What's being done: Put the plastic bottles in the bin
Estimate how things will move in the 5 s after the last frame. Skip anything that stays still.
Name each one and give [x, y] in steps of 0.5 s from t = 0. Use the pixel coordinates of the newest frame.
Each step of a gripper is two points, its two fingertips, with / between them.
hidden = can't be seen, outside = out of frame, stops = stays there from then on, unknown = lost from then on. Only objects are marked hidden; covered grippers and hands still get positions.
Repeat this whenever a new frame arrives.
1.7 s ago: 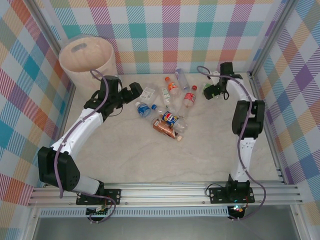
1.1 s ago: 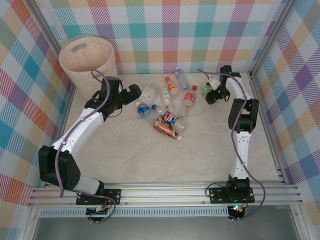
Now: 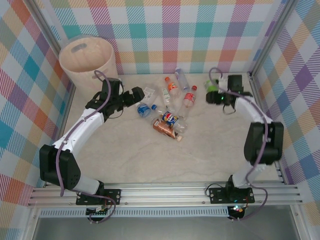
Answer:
green-label bottle: [211, 88] [188, 92] [167, 104] [161, 106] [153, 103] [137, 94] [121, 75] [99, 54] [92, 51] [99, 60] [97, 65]
robot's left gripper: [127, 101]/[142, 94] [139, 101]/[152, 95] [154, 100]/[165, 94] [155, 98]/[163, 93] [152, 99]/[159, 95] [130, 89]/[137, 84] [110, 66]/[118, 61] [75, 40]/[85, 33] [70, 44]/[79, 37] [84, 53]/[93, 43] [90, 56]/[100, 44]
robot's right gripper: [207, 97]/[215, 97] [182, 105]/[189, 105] [164, 115]/[169, 113] [158, 114]/[163, 112] [159, 112]/[169, 108] [171, 105]/[187, 98] [187, 98]/[206, 95] [190, 97]/[209, 95] [191, 98]/[210, 97] [192, 99]/[211, 98] [191, 100]/[210, 99]

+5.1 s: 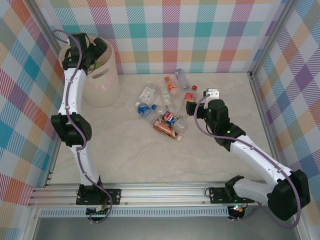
blue-label water bottle: [146, 112] [146, 112] [146, 112] [146, 112] [146, 112] [146, 112] [145, 113] [143, 105] [149, 84] [131, 60] [106, 35]
robot's left gripper: [90, 57]/[101, 45] [97, 50]/[112, 39] [125, 57]/[143, 54] [135, 94]/[151, 87] [136, 116]/[151, 107] [140, 120]/[151, 113] [142, 119]/[150, 113] [139, 111]/[148, 107] [147, 93]/[156, 90] [140, 65]/[150, 64] [102, 43]/[114, 40]
robot's right gripper: [191, 100]/[210, 99] [189, 103]/[207, 103] [186, 107]/[203, 108] [183, 107]/[201, 107] [183, 107]/[201, 108] [184, 108]/[201, 109] [180, 108]/[197, 107] [173, 105]/[188, 100] [174, 101]/[188, 94] [174, 102]/[188, 94] [172, 102]/[186, 95]

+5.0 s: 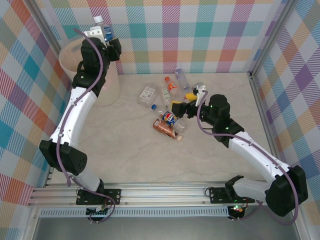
blue-label water bottle: [106, 35] [84, 37] [86, 48] [92, 64] [90, 67] hidden [90, 68] stops
Pepsi bottle: [170, 119] [170, 119] [170, 119] [170, 119] [170, 119] [170, 119] [170, 119] [170, 119] [169, 118] [166, 114] [160, 110]
brown coffee bottle: [166, 129] [166, 129] [166, 129] [166, 129] [166, 129] [166, 129] [166, 129] [166, 129] [162, 132] [156, 136] [149, 142]
robot's left gripper: [101, 43]/[113, 40] [79, 45]/[91, 42] [76, 43]/[90, 40] [66, 42]/[86, 38] [80, 48]/[98, 43] [100, 53]/[119, 46] [122, 90]/[137, 80] [127, 109]/[142, 99] [128, 110]/[143, 100] [134, 113]/[148, 103] [147, 111]/[156, 99]
robot's right gripper: [172, 102]/[186, 95] [172, 102]/[186, 96] [172, 102]/[186, 97] [171, 103]/[185, 99] [172, 106]/[187, 103] [168, 124]/[179, 120] [172, 123]/[186, 121] [174, 126]/[185, 122] [174, 128]/[183, 124] [171, 124]/[180, 120] [163, 121]/[171, 119]

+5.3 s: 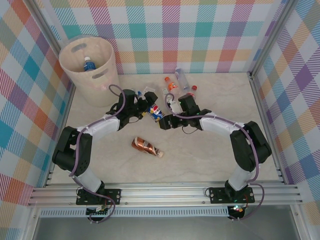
Pepsi bottle: [155, 112] [143, 110] [125, 105] [107, 99] [97, 83] [92, 61] [93, 61] [95, 61] [96, 61] [96, 60] [99, 56]
brown coffee bottle: [146, 147] [144, 154] [142, 157] [140, 159] [142, 153] [146, 142] [150, 140] [153, 139] [157, 137] stops
robot's left gripper: [147, 109]/[156, 98] [140, 105]/[145, 99] [114, 96]/[120, 89] [89, 96]/[96, 88] [78, 69]/[86, 61] [74, 47]/[83, 40] [54, 32]/[64, 24] [56, 41]/[74, 30] [68, 45]/[85, 34] [82, 53]/[102, 54] [89, 43]/[101, 44]
robot's right gripper: [159, 124]/[166, 122] [157, 131]/[167, 125] [148, 165]/[150, 148] [147, 167]/[148, 155] [149, 158]/[150, 150] [154, 148]/[157, 142] [159, 146]/[162, 140] [163, 145]/[166, 141] stops

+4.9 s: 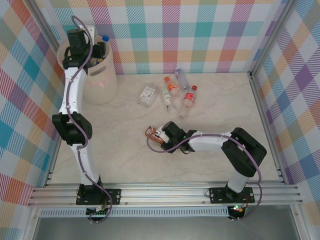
Pepsi bottle: [98, 56] [99, 55] [99, 53] [95, 55] [91, 58] stops
brown coffee bottle: [157, 137] [156, 136] [156, 135] [156, 129] [156, 116] [156, 105] [154, 100] [154, 99] [153, 98] [139, 89] [122, 68]
robot's left gripper: [89, 43]/[102, 44] [87, 39]/[102, 38] [83, 48]/[98, 45] [68, 53]/[84, 45] [93, 61]/[107, 50] [141, 84]/[152, 78] [150, 97]/[160, 92] [153, 97]/[159, 94] [151, 95]/[157, 92] [135, 83]/[142, 79] [116, 67]/[123, 61]
robot's right gripper: [164, 145]/[168, 141] [164, 144]/[167, 140] [162, 143]/[166, 139] [165, 140]/[168, 135] [162, 125]/[167, 121] [159, 116]/[163, 113] [155, 110]/[159, 108] [154, 112]/[159, 109] [158, 117]/[169, 108] [170, 111]/[187, 105] [175, 110]/[194, 106]

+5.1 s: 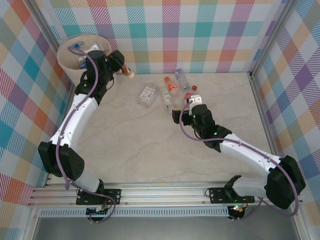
brown coffee bottle: [119, 64] [99, 53] [93, 51] [96, 57] [96, 59] stops
red-label cola bottle: [187, 103] [187, 103] [187, 103] [187, 103] [187, 103] [188, 103] [188, 103] [189, 104] [191, 105] [195, 107] [190, 102]
robot's left gripper: [111, 60]/[118, 54] [83, 45]/[90, 38] [77, 43]/[84, 36] [82, 47]/[94, 34] [87, 55]/[100, 42] [97, 55]/[110, 44] [115, 72]/[127, 62] [117, 79]/[128, 69] [117, 80]/[128, 69] [120, 84]/[131, 73] [132, 84]/[143, 76]
robot's right gripper: [176, 109]/[194, 106] [178, 109]/[197, 106] [178, 110]/[196, 106] [178, 111]/[197, 108] [185, 109]/[204, 111] [189, 112]/[206, 116] [182, 107]/[197, 113] [180, 108]/[193, 114] [185, 114]/[193, 117] [191, 117]/[199, 120] [188, 113]/[196, 114]

